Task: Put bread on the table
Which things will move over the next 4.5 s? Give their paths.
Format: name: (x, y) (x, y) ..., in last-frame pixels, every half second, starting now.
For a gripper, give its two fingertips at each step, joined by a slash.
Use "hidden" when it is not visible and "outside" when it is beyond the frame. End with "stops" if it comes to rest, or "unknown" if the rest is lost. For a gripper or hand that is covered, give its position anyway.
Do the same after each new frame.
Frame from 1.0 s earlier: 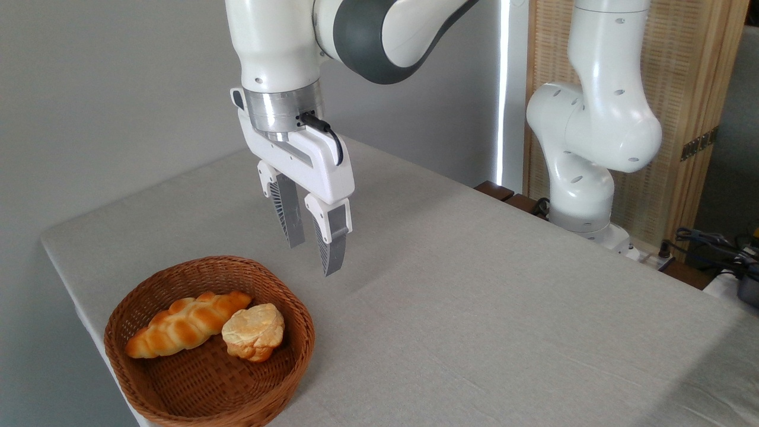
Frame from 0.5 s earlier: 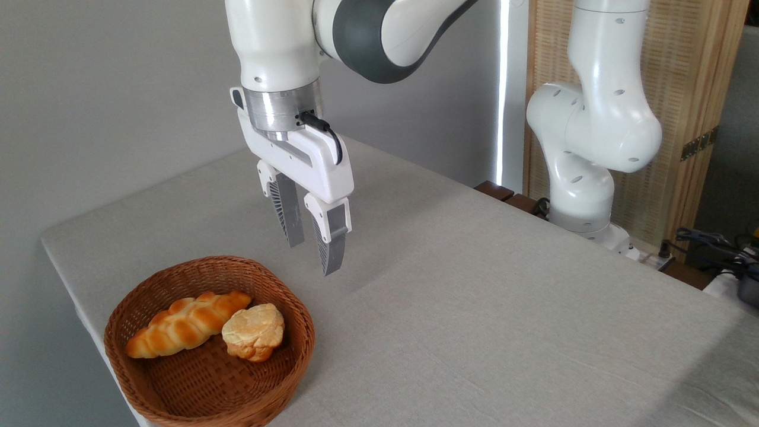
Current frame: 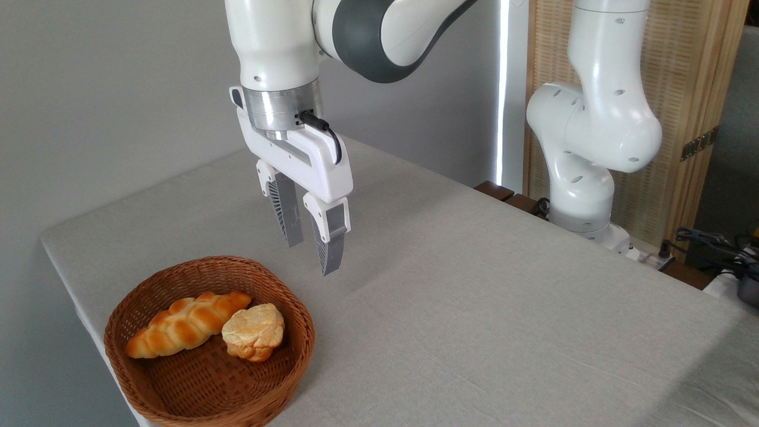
round bread roll: (253, 332) (253, 332) (253, 332) (253, 332) (253, 332) (253, 332) (252, 331) (241, 315) (285, 272) (325, 255)
robot gripper: (294, 246)/(330, 274) (284, 247)/(319, 277) (273, 261)/(304, 291) (260, 283)/(288, 314) (248, 305)/(271, 336) (244, 316)/(264, 347) (244, 318)/(260, 343) (233, 301)/(249, 322) (273, 257)/(294, 278) (312, 243)/(334, 262)

